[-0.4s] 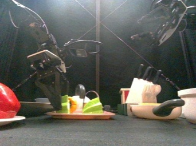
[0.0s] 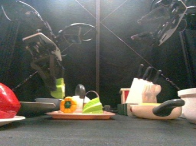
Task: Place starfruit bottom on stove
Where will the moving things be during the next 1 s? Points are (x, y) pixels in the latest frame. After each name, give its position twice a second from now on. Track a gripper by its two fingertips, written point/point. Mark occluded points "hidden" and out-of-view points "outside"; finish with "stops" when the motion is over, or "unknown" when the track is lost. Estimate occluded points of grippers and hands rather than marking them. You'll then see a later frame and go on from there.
green starfruit half: (58, 89) (27, 70) (15, 83)
left gripper: (53, 91)/(62, 89) (20, 71)/(32, 70) (6, 84)/(21, 82)

